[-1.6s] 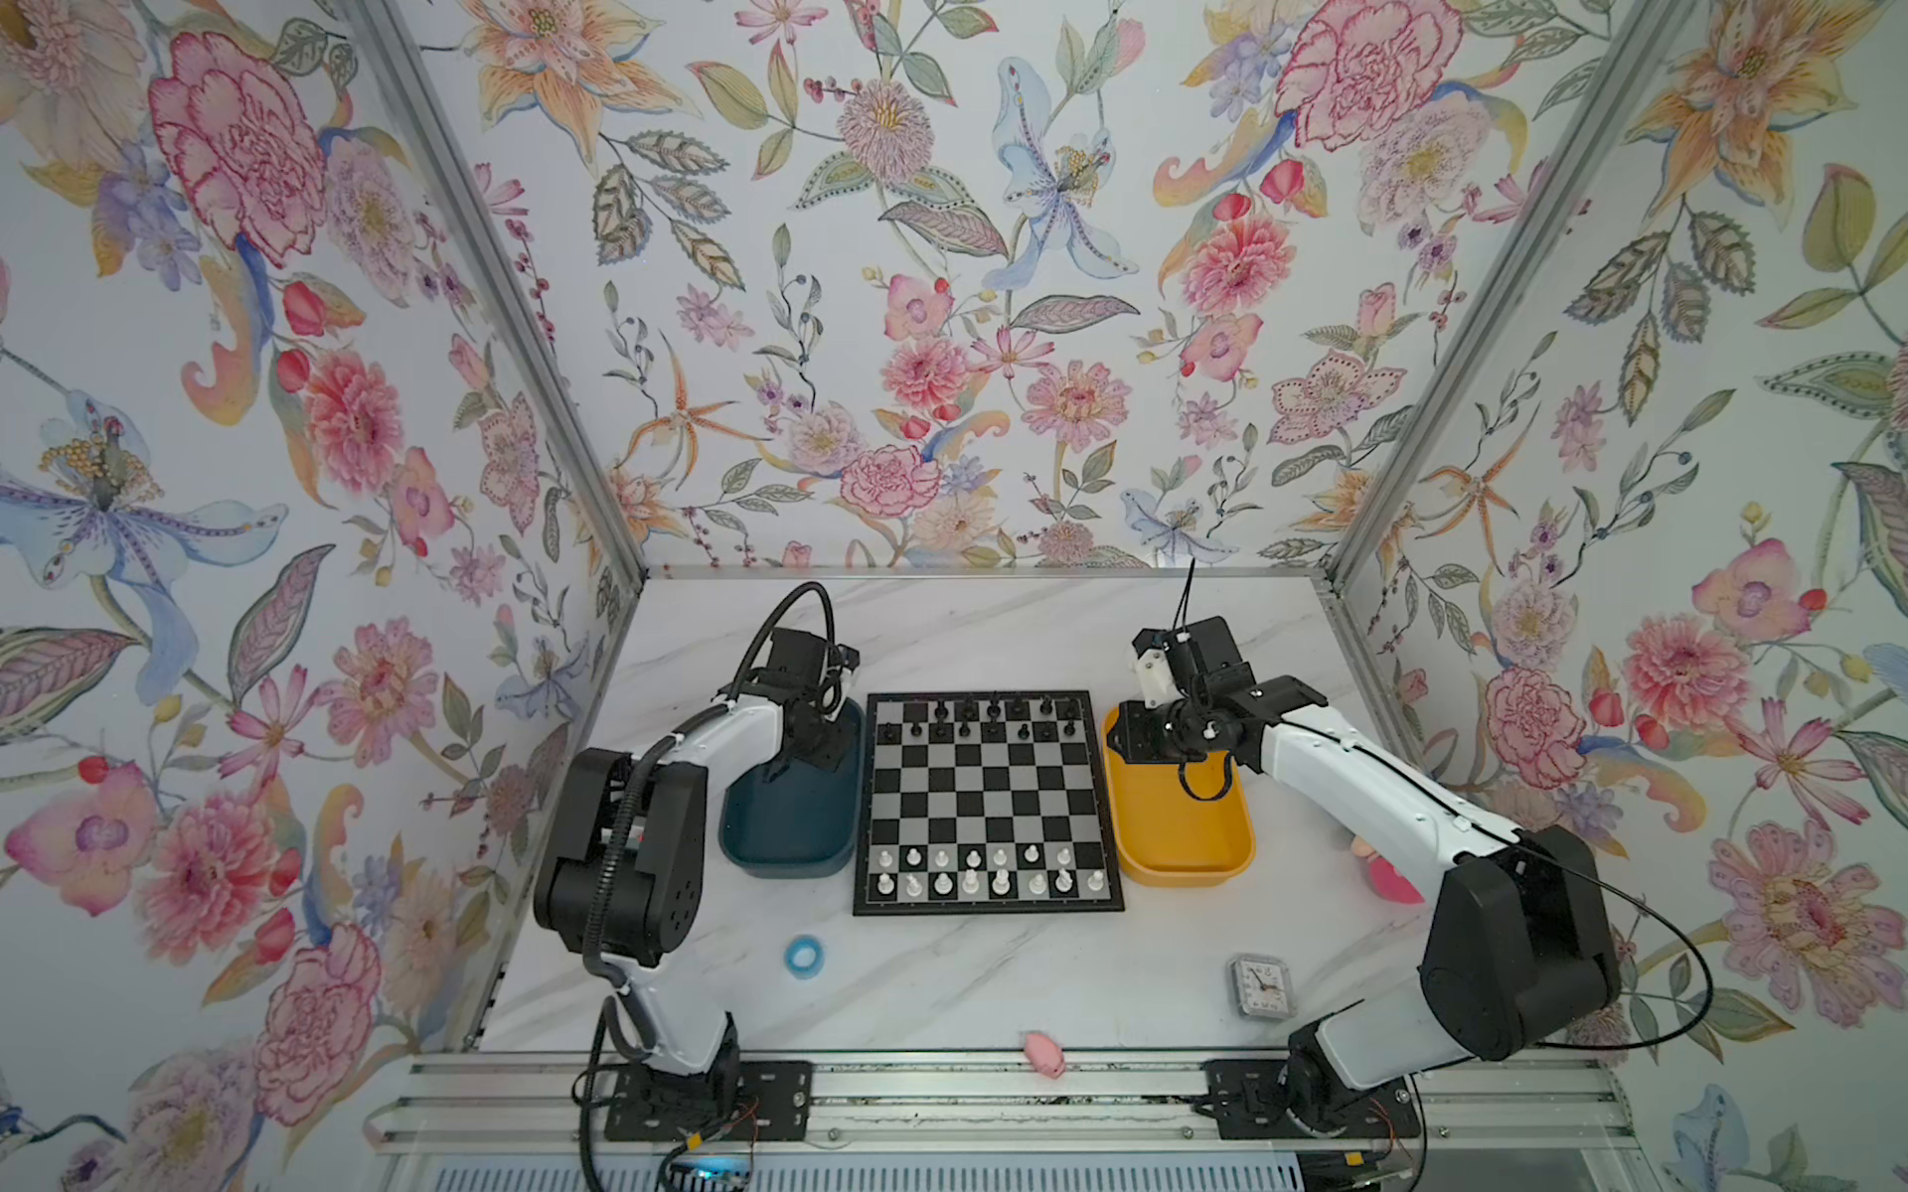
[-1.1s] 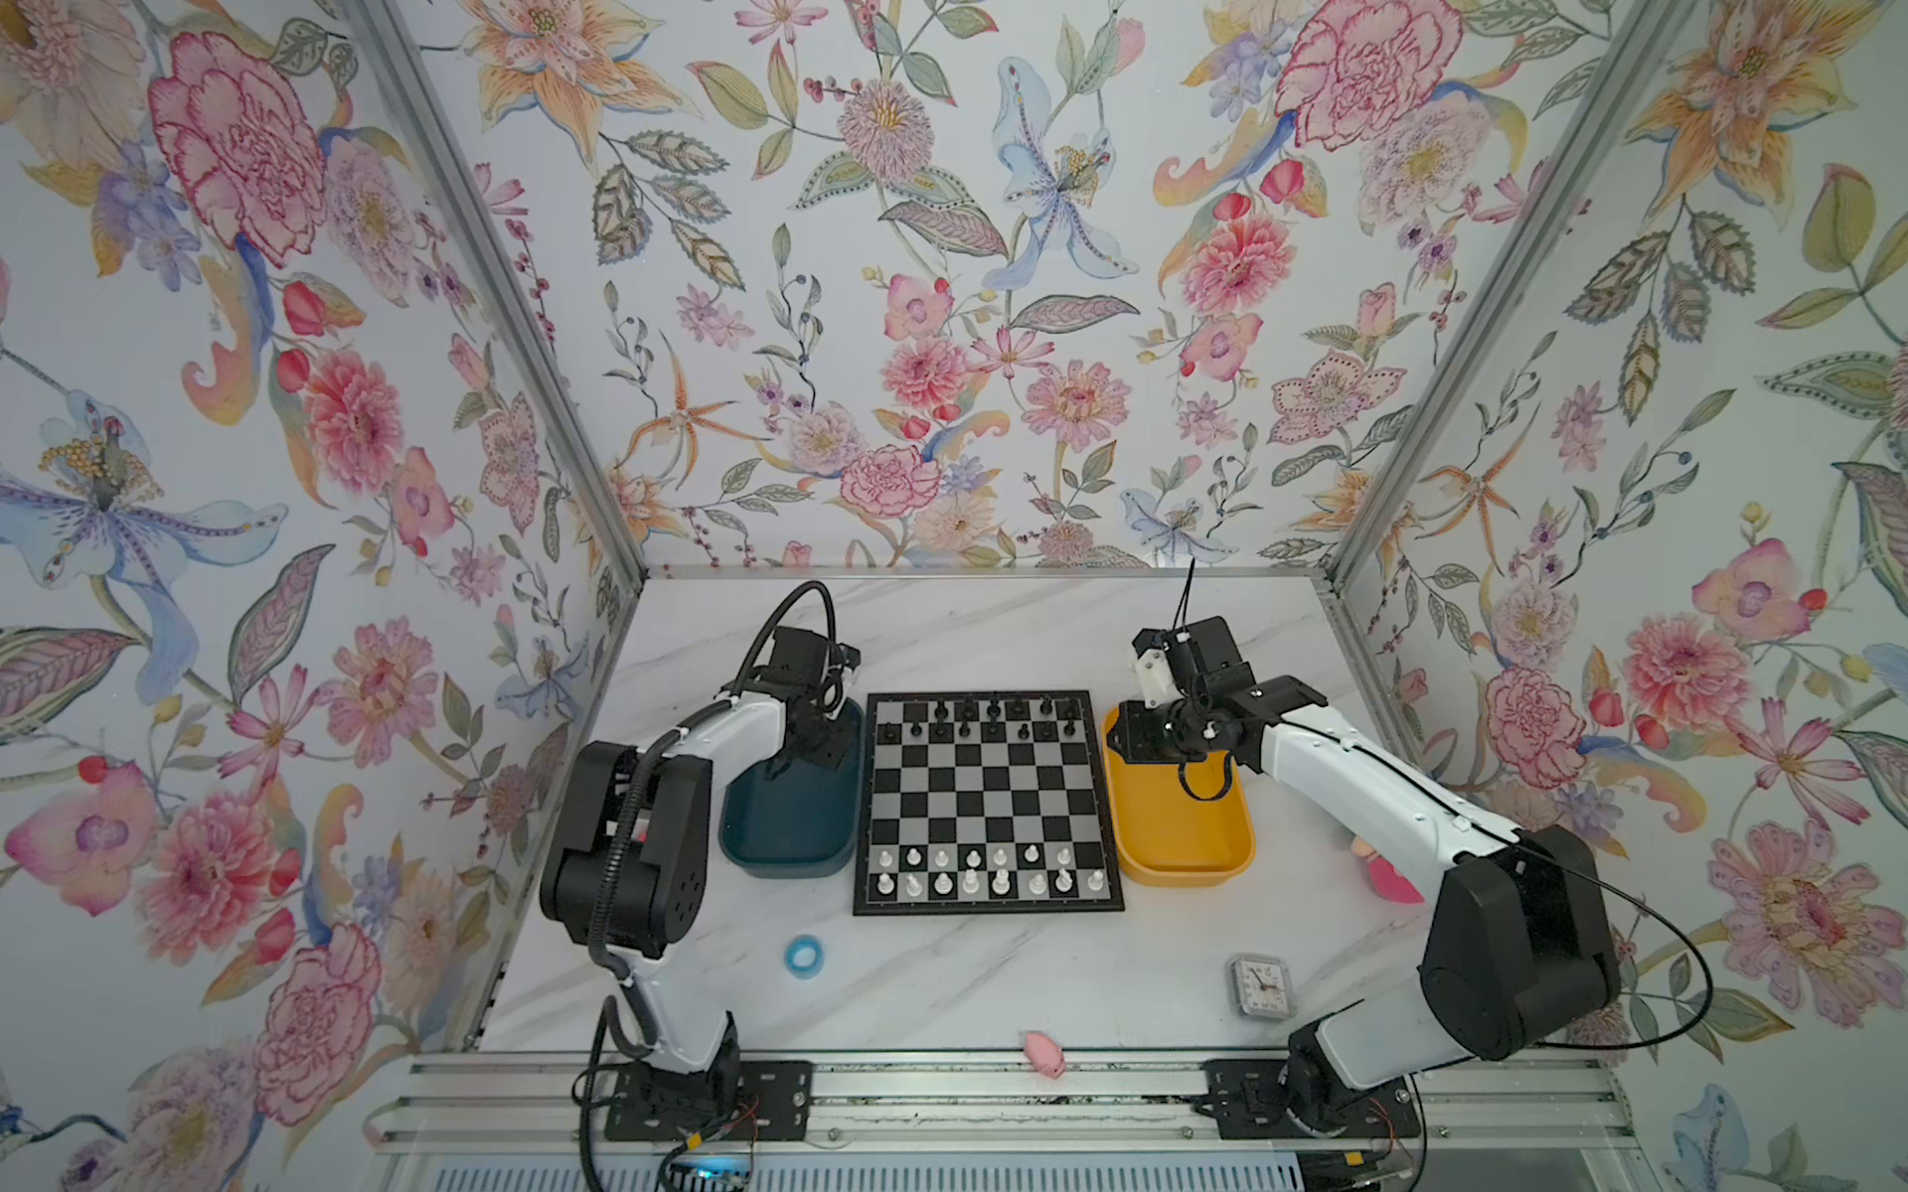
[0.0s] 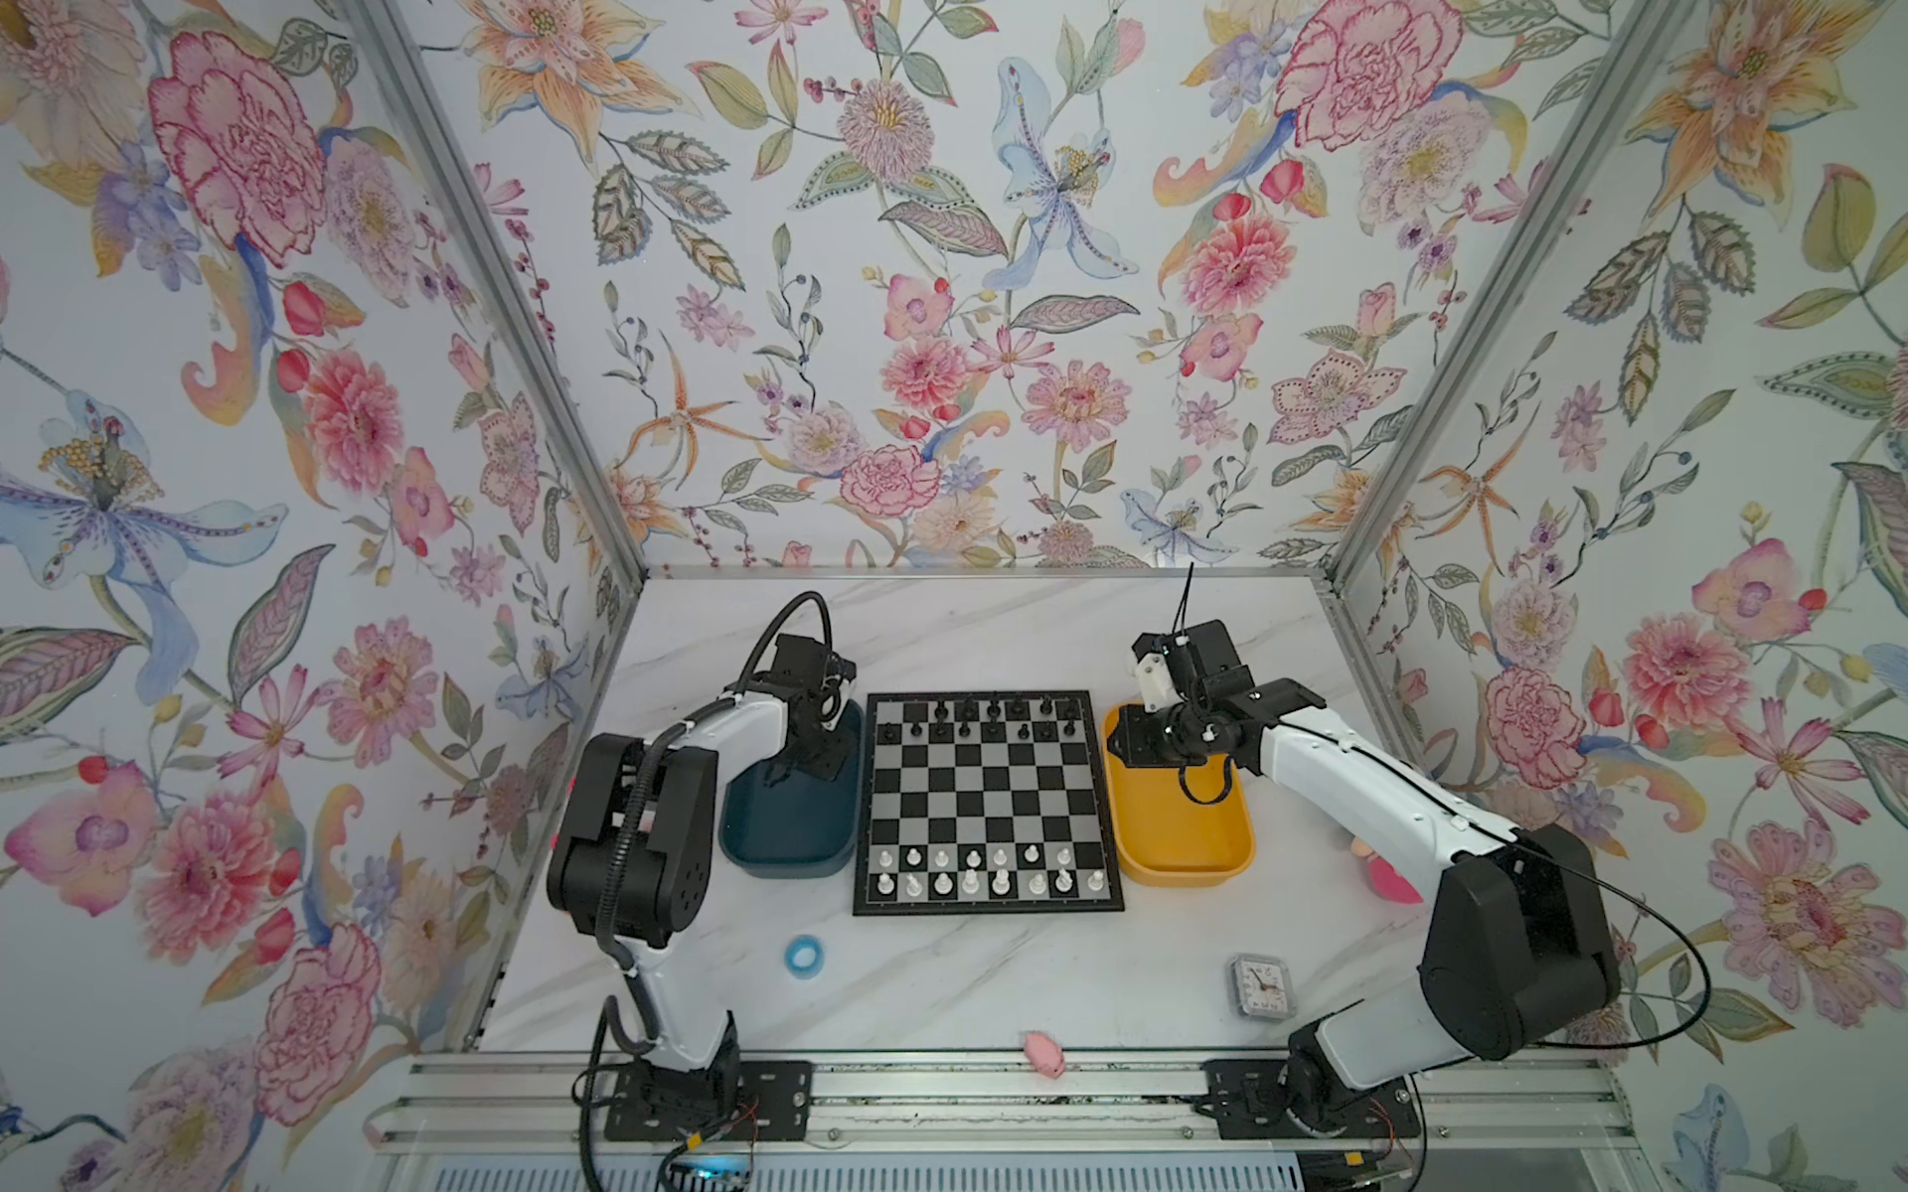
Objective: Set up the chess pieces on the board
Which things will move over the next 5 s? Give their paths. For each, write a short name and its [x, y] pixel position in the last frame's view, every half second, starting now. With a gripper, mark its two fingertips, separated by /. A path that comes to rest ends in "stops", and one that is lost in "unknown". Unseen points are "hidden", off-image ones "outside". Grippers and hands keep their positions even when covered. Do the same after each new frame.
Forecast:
robot's left gripper: [817, 754]/[835, 761] [813, 750]/[831, 757] [815, 751]/[829, 755] [819, 752]/[824, 754] [819, 734]/[824, 735] [851, 673]/[857, 675] [906, 674]/[911, 675] [918, 692]/[923, 694] stops

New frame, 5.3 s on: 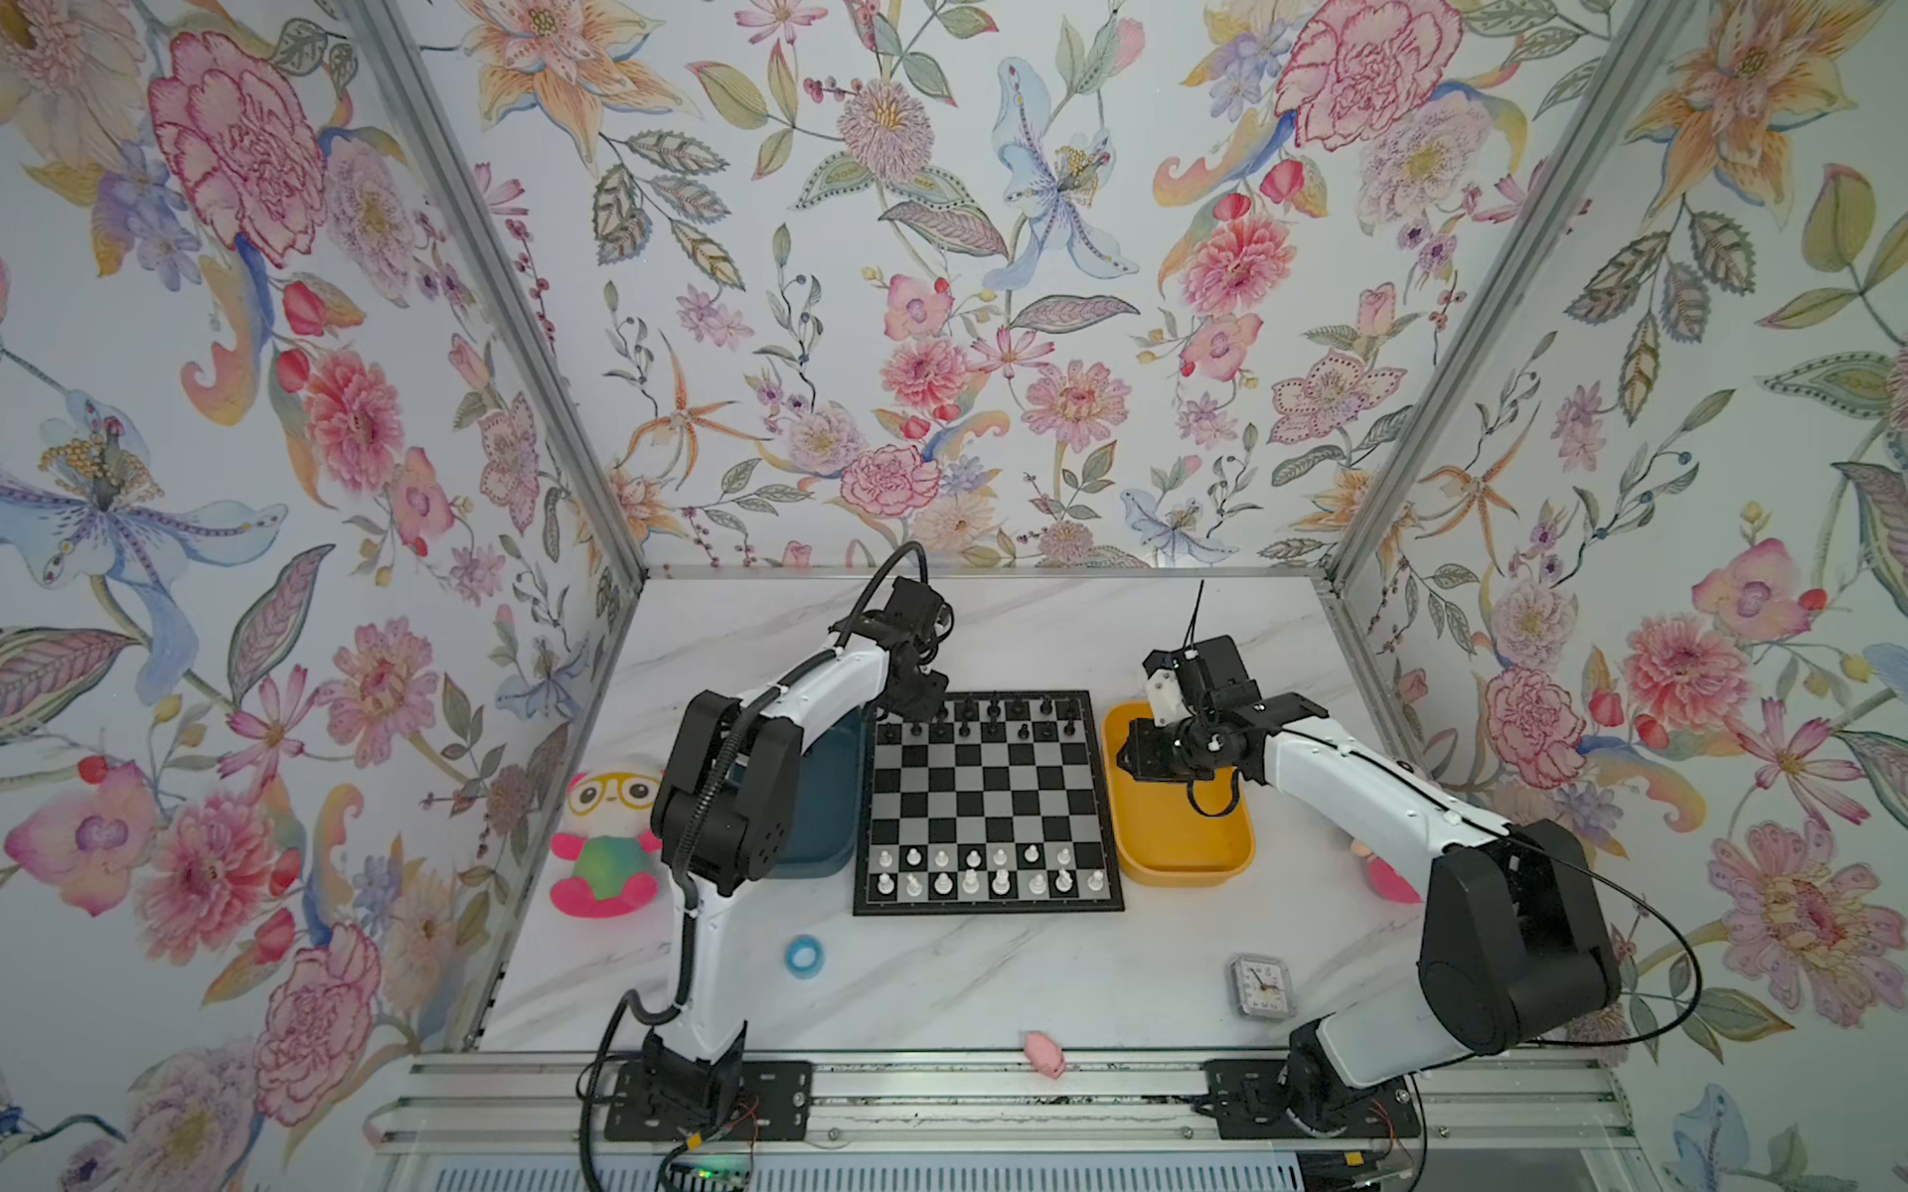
robot's left gripper: [913, 701]/[917, 703] [912, 707]/[916, 709] [912, 707]/[917, 708] [913, 707]/[917, 708] [910, 709]/[922, 713] [909, 709]/[923, 714] [904, 682]/[922, 688] [862, 635]/[884, 640] [760, 668]/[792, 666] [736, 713]/[776, 707] [748, 719]/[787, 713]

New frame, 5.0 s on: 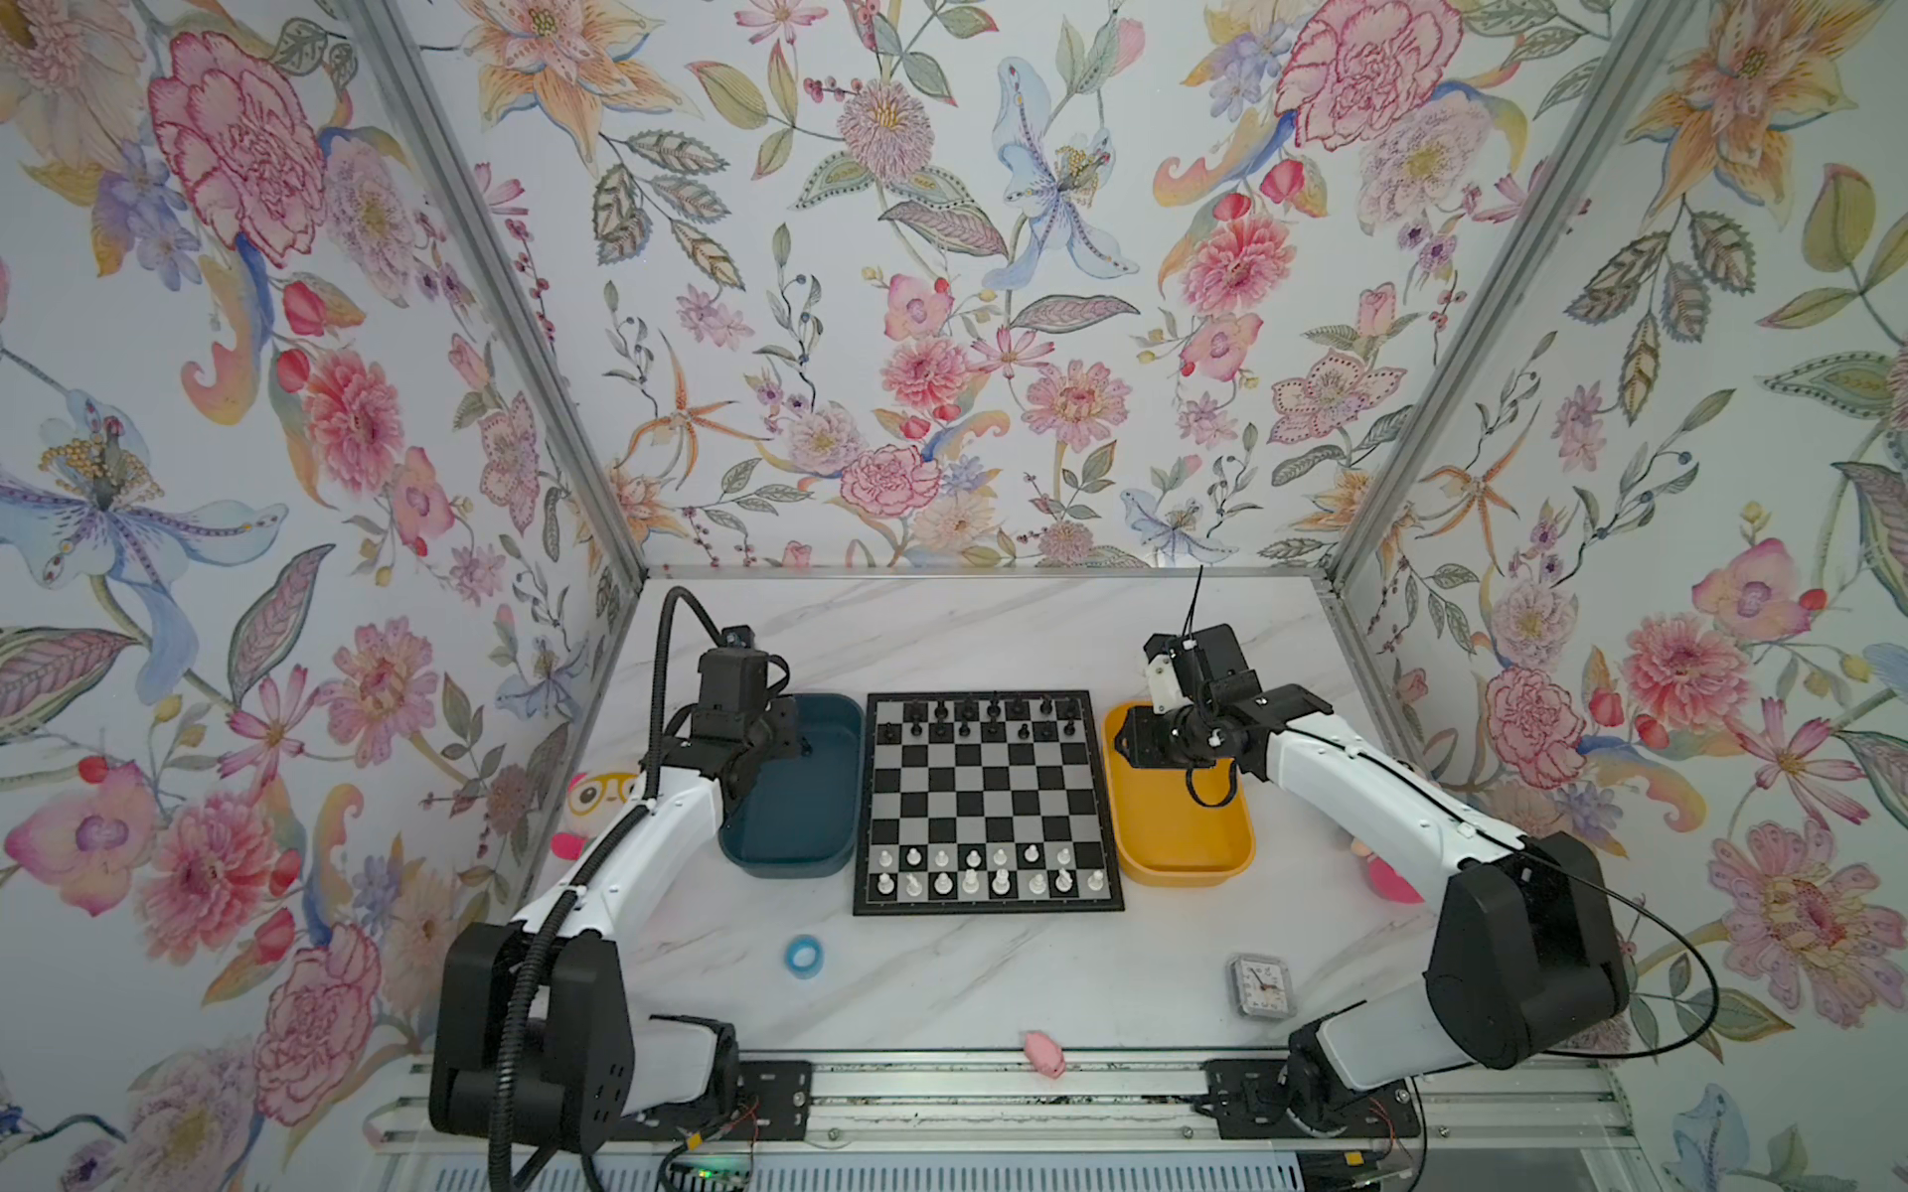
robot's left gripper: [748, 719]/[787, 713] [754, 718]/[793, 712] [755, 717]/[793, 712] [758, 728]/[796, 723] [779, 740]/[808, 736] [787, 746]/[812, 743] stops
robot's right gripper: [1116, 744]/[1137, 744] [1114, 685]/[1180, 688] [1194, 647]/[1263, 684] [1215, 665]/[1276, 710] [1173, 711]/[1236, 742] stops

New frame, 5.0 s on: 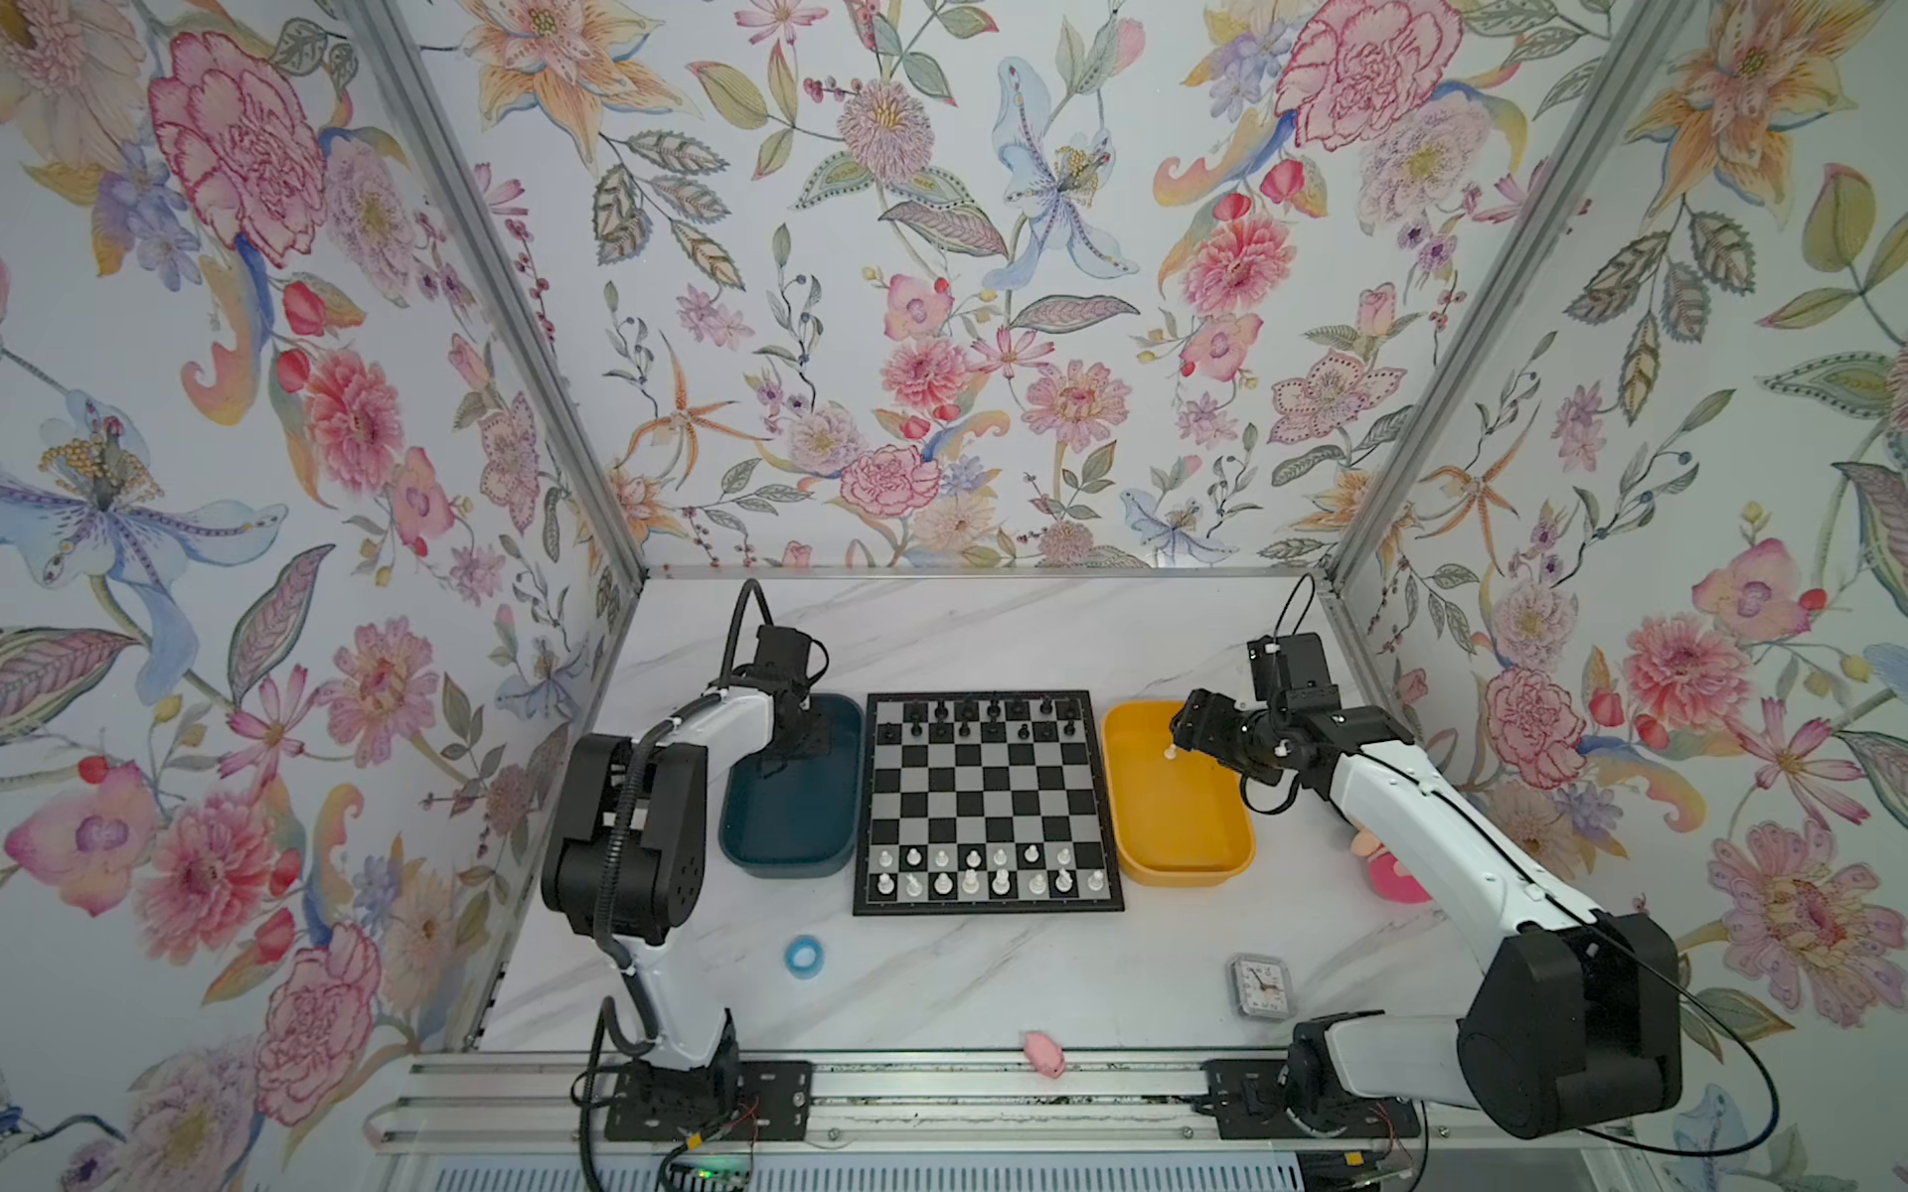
robot's left gripper: [800, 742]/[808, 741] [801, 741]/[808, 741] [801, 722]/[809, 722] [805, 697]/[813, 697] [838, 665]/[847, 665] [873, 665]/[881, 666] [887, 665]/[895, 666] [894, 679]/[902, 680] [895, 694]/[902, 695] stops

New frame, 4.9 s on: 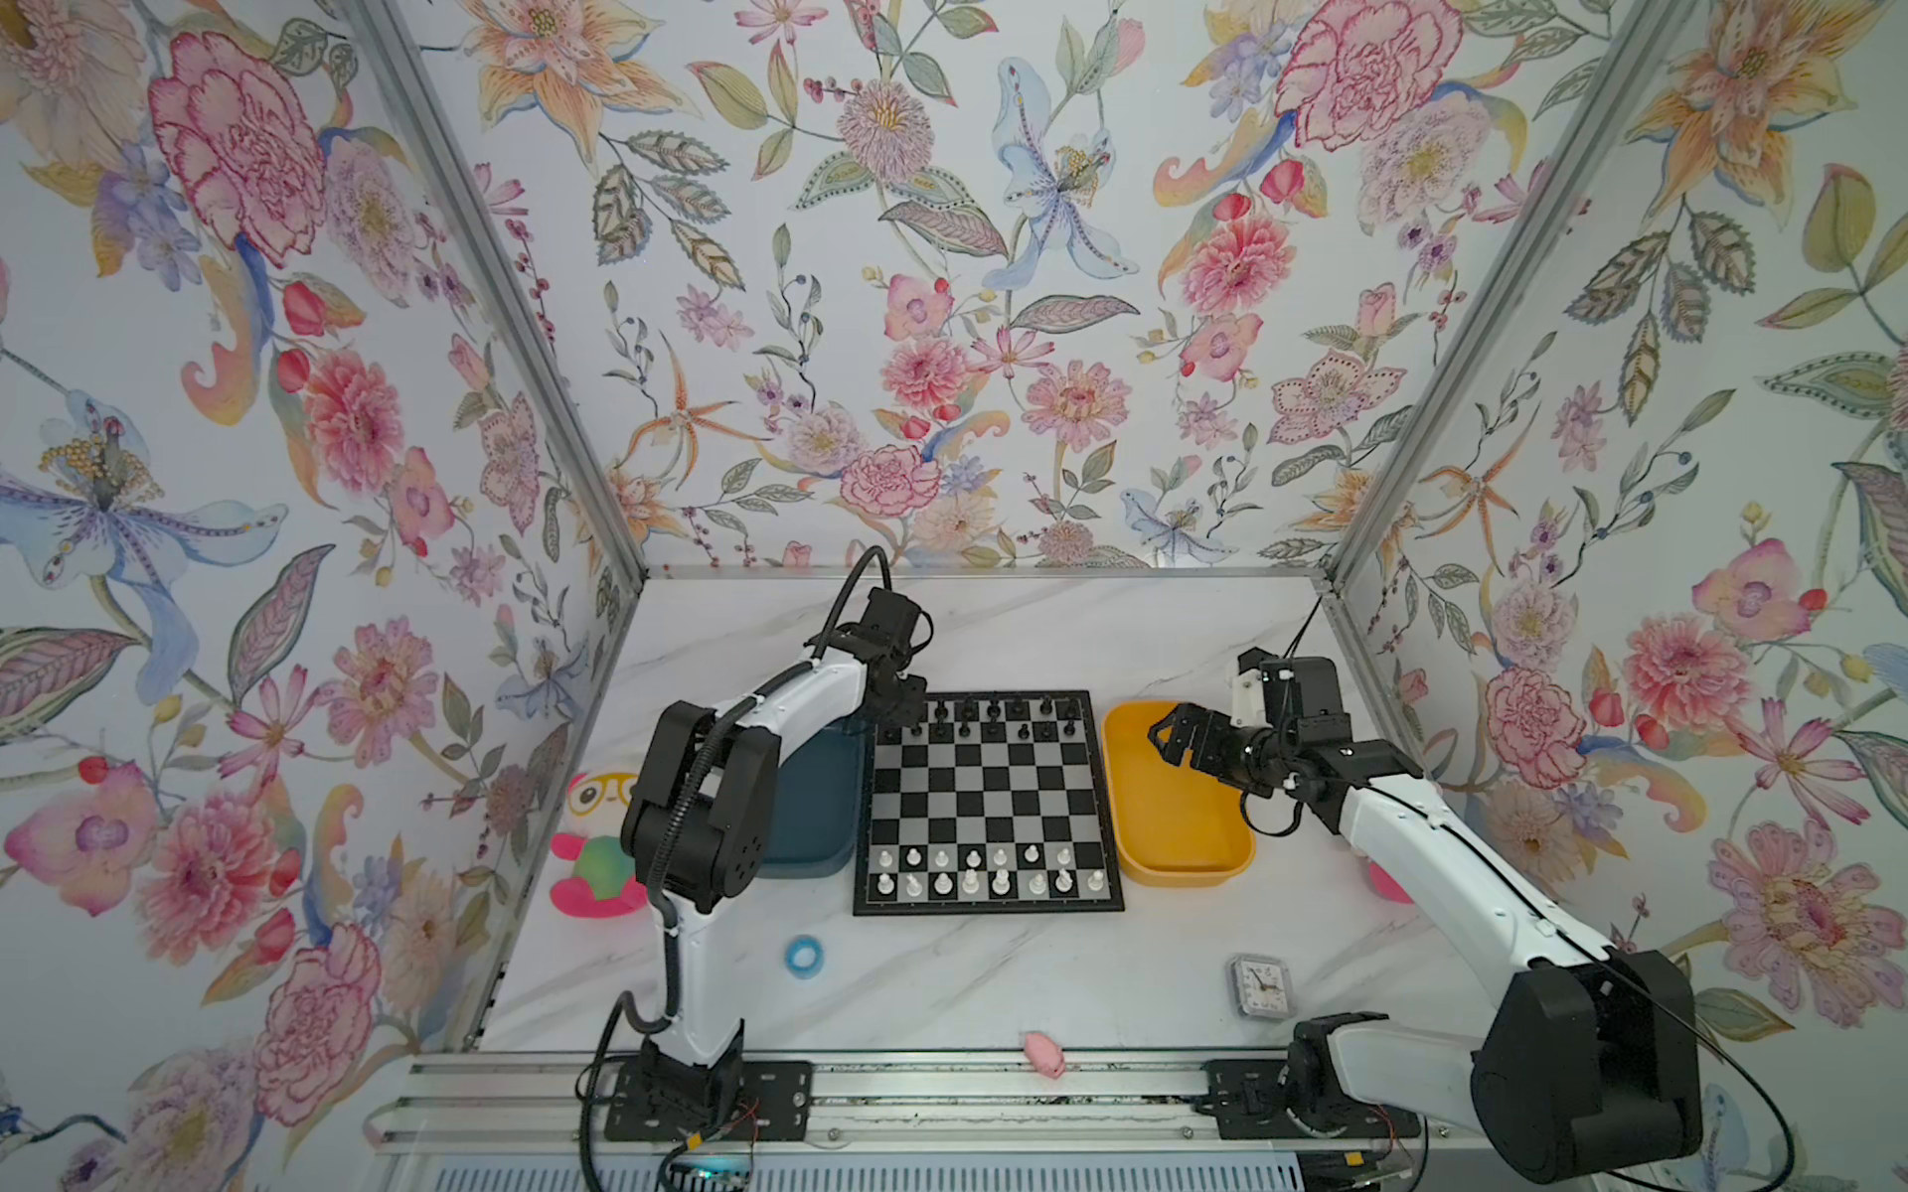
robot's left gripper: [890, 707]/[898, 709] [885, 706]/[893, 707] [886, 706]/[893, 707] [885, 705]/[894, 707] [883, 705]/[899, 708] [881, 705]/[901, 708] [877, 675]/[902, 679] [844, 634]/[887, 640] [785, 650]/[849, 659] stops

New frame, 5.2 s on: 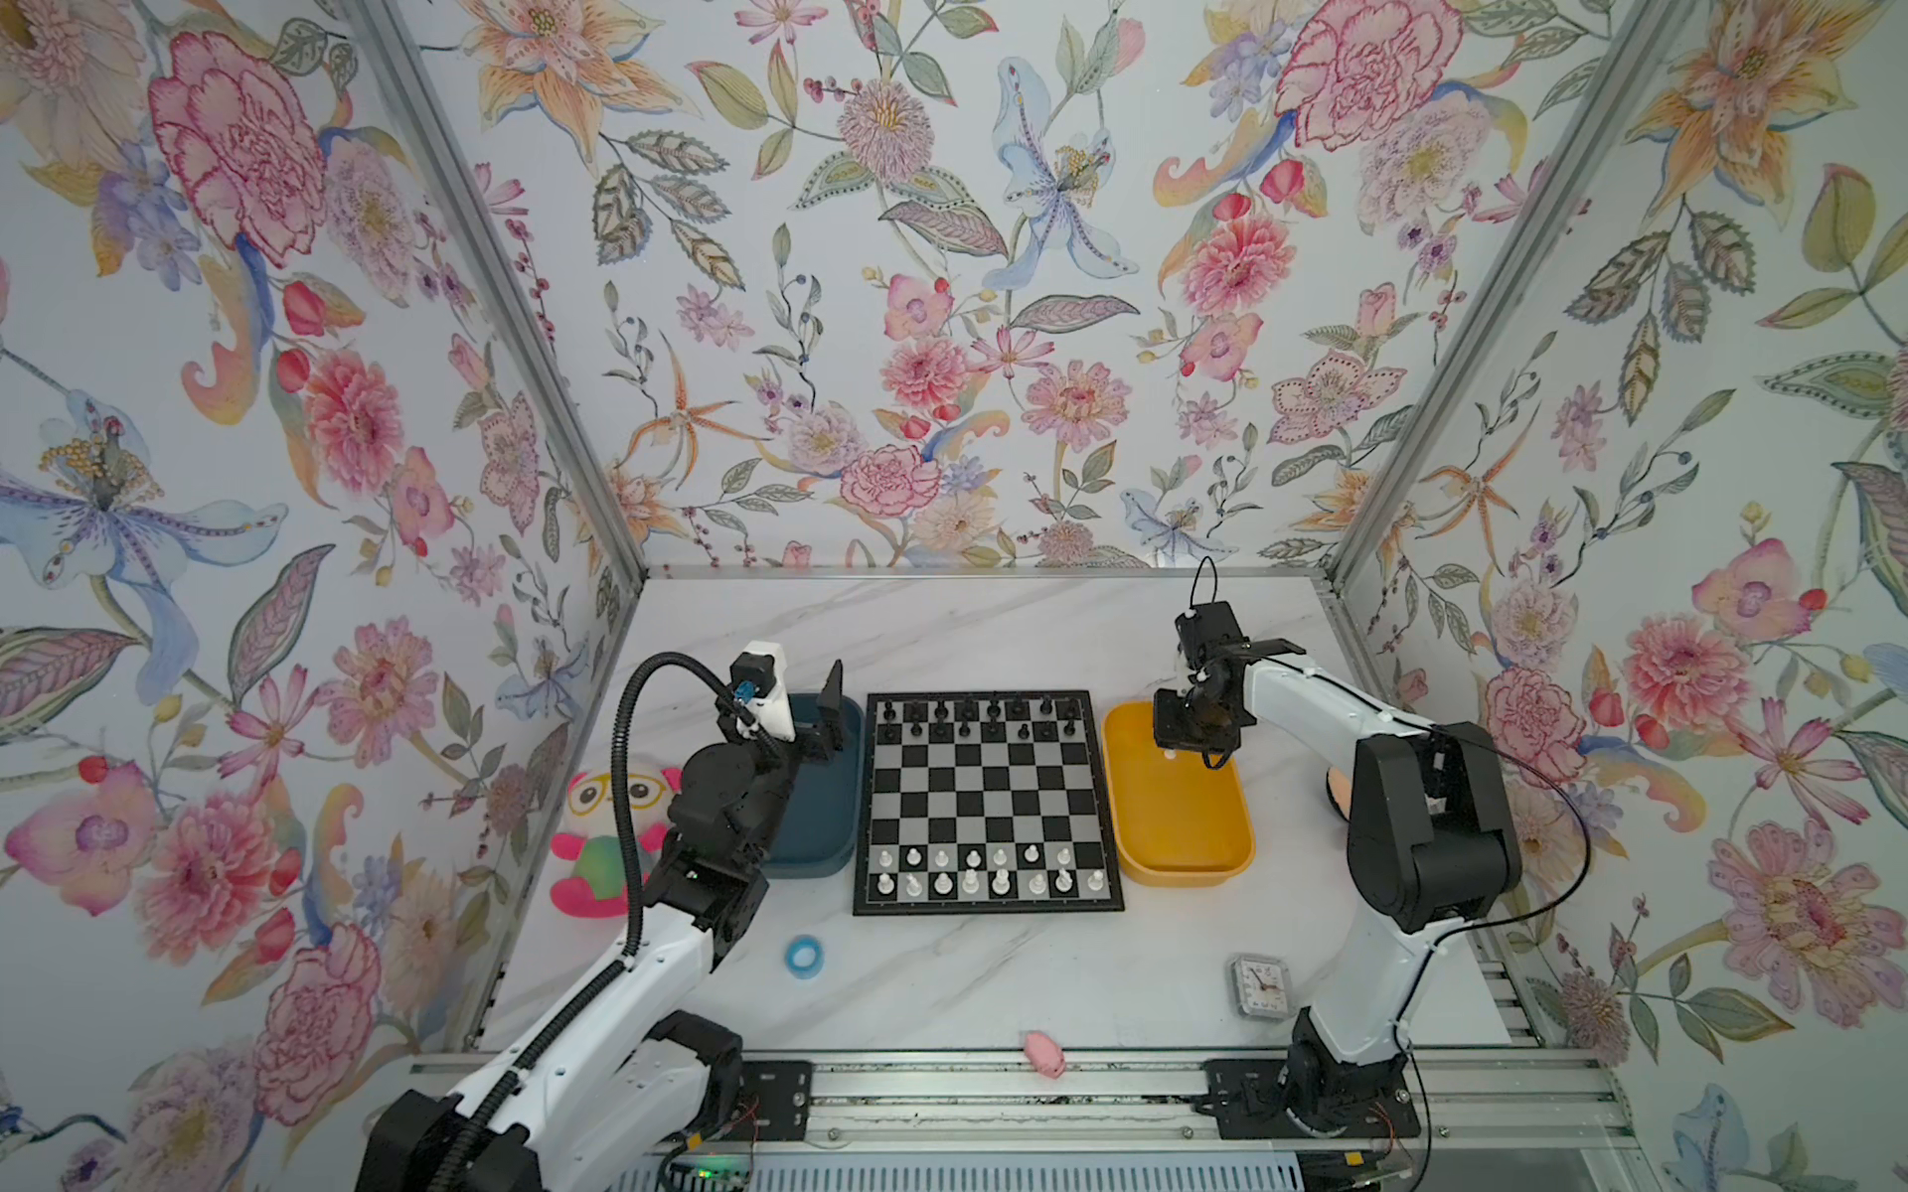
robot's right gripper: [1158, 740]/[1184, 743] [1160, 740]/[1179, 742] [1162, 743]/[1176, 745] [1164, 745]/[1175, 747] [1165, 746]/[1174, 747] [1168, 746]/[1172, 747] [1165, 746]/[1168, 746] [1157, 738]/[1161, 738] [1134, 748]/[1138, 748] [1112, 771]/[1117, 770] [1091, 814]/[1095, 813]

